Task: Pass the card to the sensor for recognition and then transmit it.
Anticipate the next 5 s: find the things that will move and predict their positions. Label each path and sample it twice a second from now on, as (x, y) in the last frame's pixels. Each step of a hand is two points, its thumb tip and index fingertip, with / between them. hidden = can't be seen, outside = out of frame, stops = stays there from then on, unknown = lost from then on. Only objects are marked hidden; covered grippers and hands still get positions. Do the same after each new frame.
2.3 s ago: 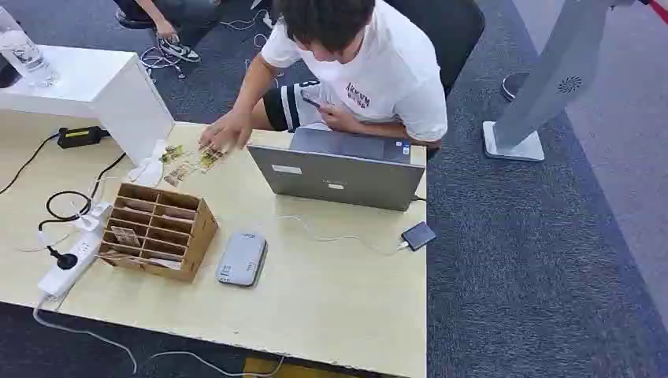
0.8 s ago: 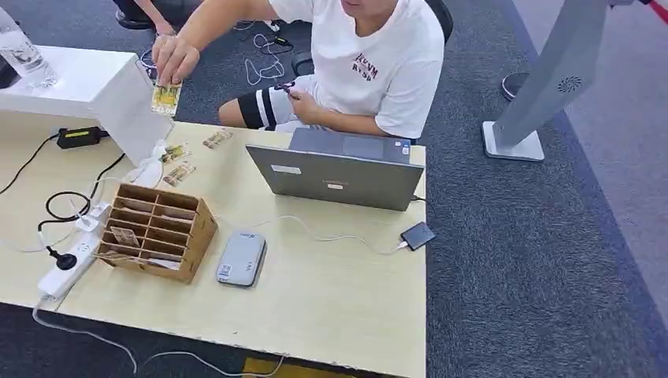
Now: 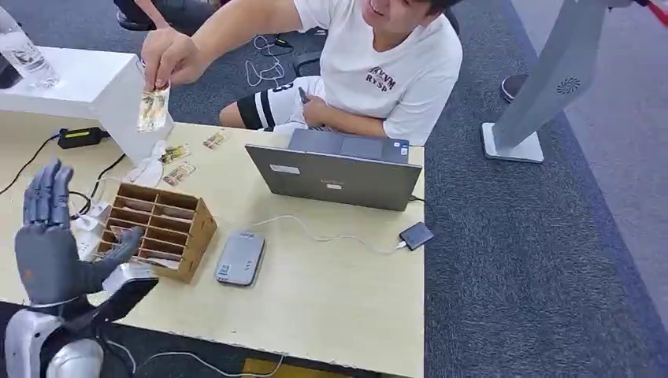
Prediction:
yellow printed card: (153, 108) (178, 180) (186, 172) (192, 169) hidden hidden hidden hidden hidden hidden hidden
black smartphone: (306, 99) (304, 98) (305, 97) (305, 97) (304, 97) (288, 77) (284, 86) hidden hidden hidden hidden
grey robot hand: (138, 231)/(68, 169) (173, 206)/(155, 128) (198, 185)/(186, 116) (198, 171)/(198, 162) (212, 189)/(213, 179) (233, 232)/(235, 221) (231, 251)/(232, 241) (220, 215)/(221, 206) (209, 180)/(209, 170) (198, 145)/(198, 135) (192, 145)/(191, 115)
human hand on the left: (170, 80)/(160, 87) (192, 164)/(182, 165) (200, 169)/(192, 167) (210, 164)/(206, 155) (236, 87)/(228, 86) (267, 116)/(262, 117) (286, 104)/(280, 109) (255, 108)/(247, 111) (225, 112)/(215, 113) (194, 116)/(183, 115) (196, 118)/(180, 118)
human hand on the right: (307, 96)/(304, 105) (305, 94)/(303, 104) (306, 94)/(303, 103) (306, 94)/(303, 103) (306, 93)/(303, 102) (288, 82)/(286, 93) (282, 90)/(278, 97) (286, 93)/(283, 100) (291, 95)/(288, 103) (295, 98)/(293, 107) (297, 98)/(295, 106)

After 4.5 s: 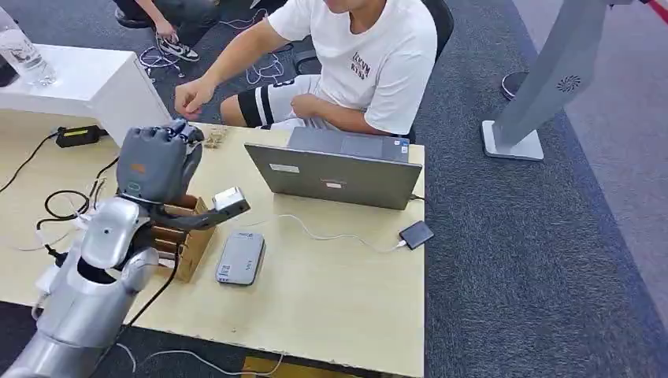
yellow printed card: hidden hidden (190, 121) (198, 135) (208, 152) stops
yellow printed card: hidden hidden hidden hidden hidden hidden hidden hidden hidden (146, 267) (151, 253)
grey robot hand: (198, 145)/(198, 135) (192, 145)/(191, 115) (186, 145)/(184, 95) (187, 181)/(191, 126) (190, 226)/(202, 170) (174, 262)/(188, 202) (157, 283)/(169, 221) (149, 282)/(157, 227) (147, 278)/(151, 240) (145, 273)/(145, 253) (146, 257)/(146, 243)
human hand on the left: (194, 116)/(183, 115) (196, 118)/(180, 118) (198, 121)/(178, 122) (227, 101)/(211, 105) (263, 77)/(253, 83) outside outside (314, 59)/(306, 67) (304, 57)/(295, 64) (294, 56)/(285, 62) (246, 74)/(238, 82)
human hand on the right: (295, 98)/(293, 107) (297, 98)/(295, 106) (298, 97)/(297, 106) (301, 101)/(301, 110) (303, 106)/(306, 115) (334, 117)/(341, 126) (367, 123)/(378, 135) (379, 122)/(391, 136) (371, 123)/(383, 136) (362, 124)/(374, 135) (357, 124)/(369, 135)

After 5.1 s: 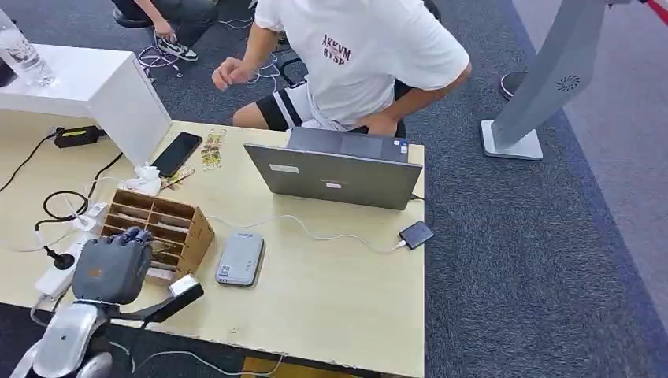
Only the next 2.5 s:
yellow printed card: (152, 249) (167, 196) (162, 141) (166, 148) (149, 200) (130, 249)
grey robot hand: (147, 252)/(147, 238) (145, 208)/(147, 196) (149, 151)/(147, 139) (146, 169)/(128, 132) outside outside
human hand on the left: (232, 80)/(223, 89) (197, 174)/(182, 187) (156, 138)/(151, 146) (167, 140)/(152, 148) (152, 188)/(136, 199) (133, 236)/(119, 250)

